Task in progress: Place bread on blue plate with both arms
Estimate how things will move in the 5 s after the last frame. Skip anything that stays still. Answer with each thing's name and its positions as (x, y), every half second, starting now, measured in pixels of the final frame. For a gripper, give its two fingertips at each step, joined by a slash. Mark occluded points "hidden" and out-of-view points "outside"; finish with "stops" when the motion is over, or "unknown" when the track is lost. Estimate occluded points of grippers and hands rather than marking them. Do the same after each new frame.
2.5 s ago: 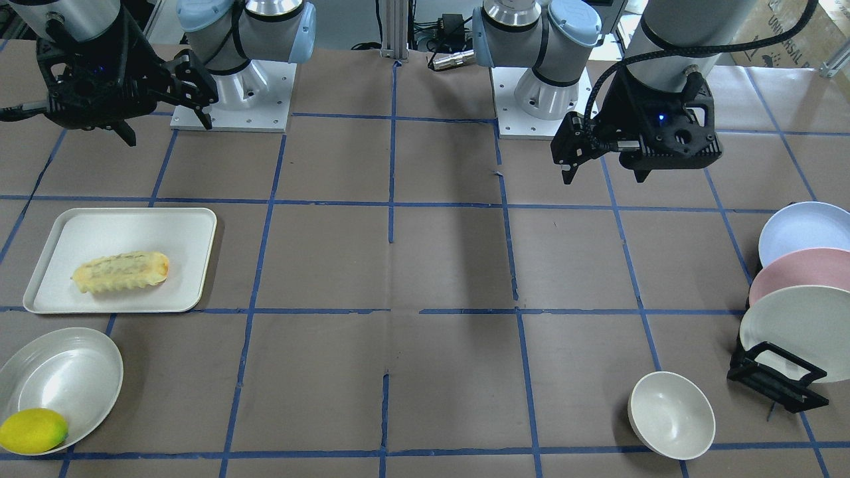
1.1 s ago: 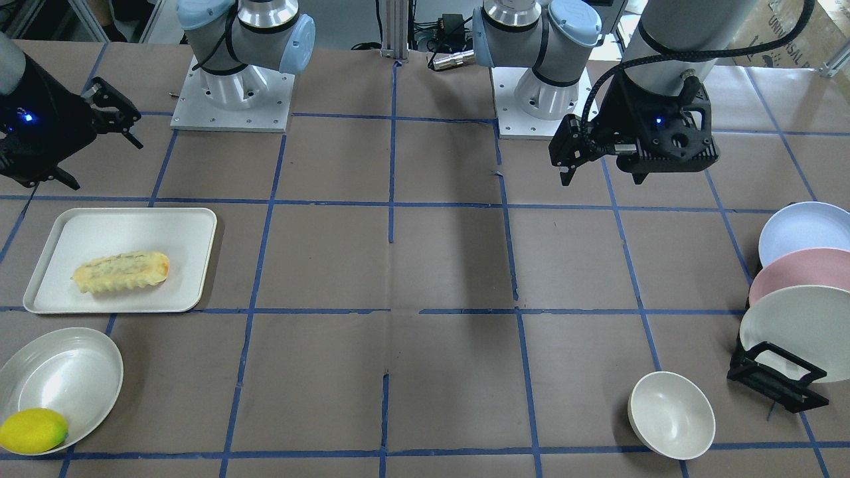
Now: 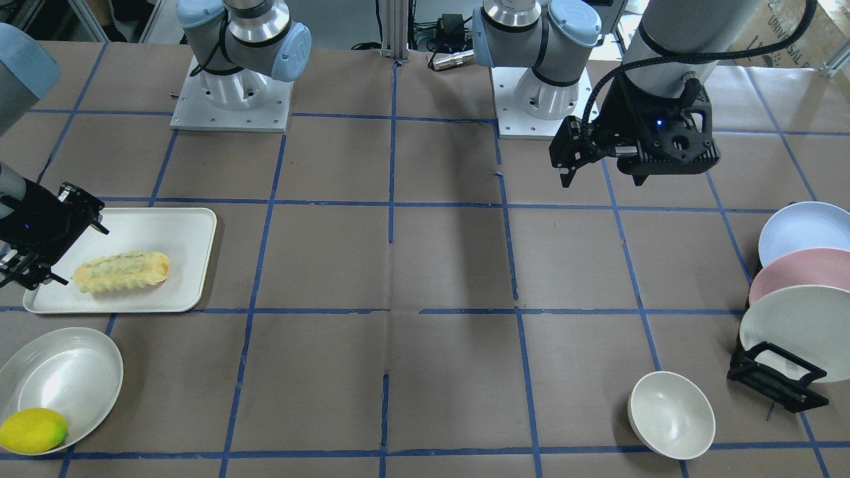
robot's left gripper: (632, 181)/(567, 182) (632, 182)/(566, 183) (630, 183)/(565, 184) (627, 185)/(562, 186) (628, 183)/(563, 184) (721, 165)/(658, 162) (842, 161)/(788, 148) outside outside outside outside/(849, 252)
robot's right gripper: (105, 234)/(67, 279) (104, 262)/(77, 310) (115, 256)/(91, 304) (140, 237)/(101, 282) (150, 206)/(103, 248) (175, 135)/(106, 166) (172, 143)/(112, 181) (105, 191)/(63, 233) (99, 239)/(71, 283) (119, 255)/(95, 299) (134, 257)/(111, 299)

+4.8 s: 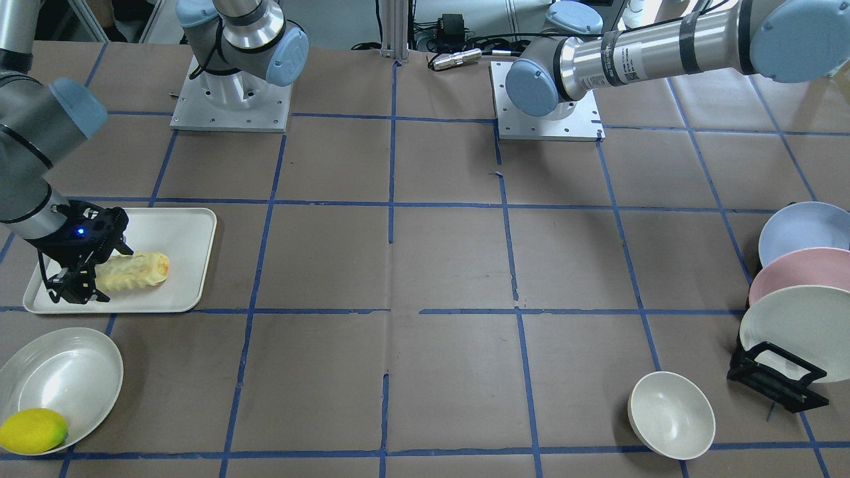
yellow bread: (121, 272) (122, 273) (121, 274) (111, 275) (113, 274) (133, 270) (173, 262) (214, 254) (256, 249) (313, 273) (371, 297)
blue plate: (810, 240) (814, 236) (818, 230) (834, 199) (824, 182) (774, 186) (650, 231) (526, 276) (413, 317) stops
robot's left gripper: outside outside outside outside outside (832, 216)/(830, 214) (660, 287)/(658, 285) (512, 307)/(509, 307) (465, 310)/(462, 310) (476, 307)/(458, 307) (566, 271)/(515, 270)
robot's right gripper: (131, 255)/(108, 298) (138, 258)/(116, 299) (136, 265)/(117, 297) (116, 275)/(110, 283) (108, 265)/(101, 272) (130, 260)/(120, 267) (185, 240)/(172, 246) (218, 229)/(204, 234) (252, 231)/(239, 234) (305, 248)/(292, 250) (361, 270)/(349, 273)

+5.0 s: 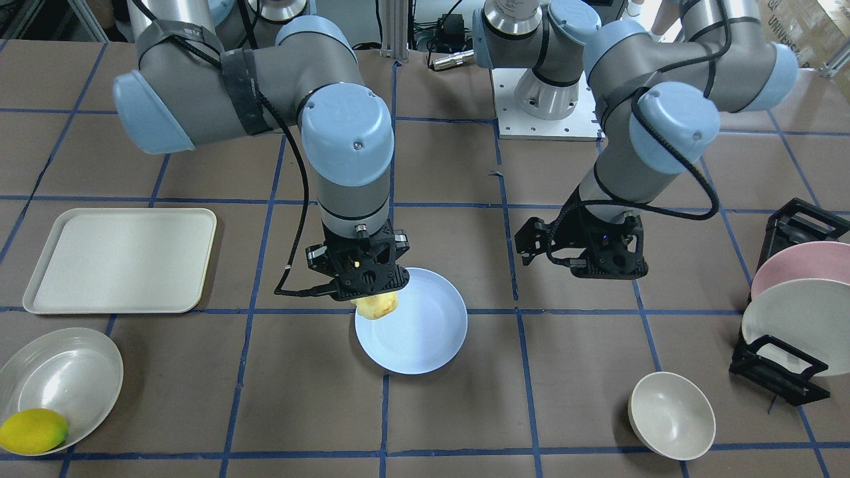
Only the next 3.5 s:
yellow bread: (376, 299) (384, 308) (393, 318) (401, 328) stops
robot's left gripper: (574, 265)/(522, 263) (619, 205)/(558, 203) (614, 184)/(552, 181) stops
robot's right gripper: (366, 272)/(354, 274) (399, 292)/(386, 295) (414, 295)/(401, 299) (421, 295)/(392, 304) (390, 278)/(343, 296) (273, 225)/(213, 239) (214, 155)/(146, 164) (214, 138)/(147, 147)

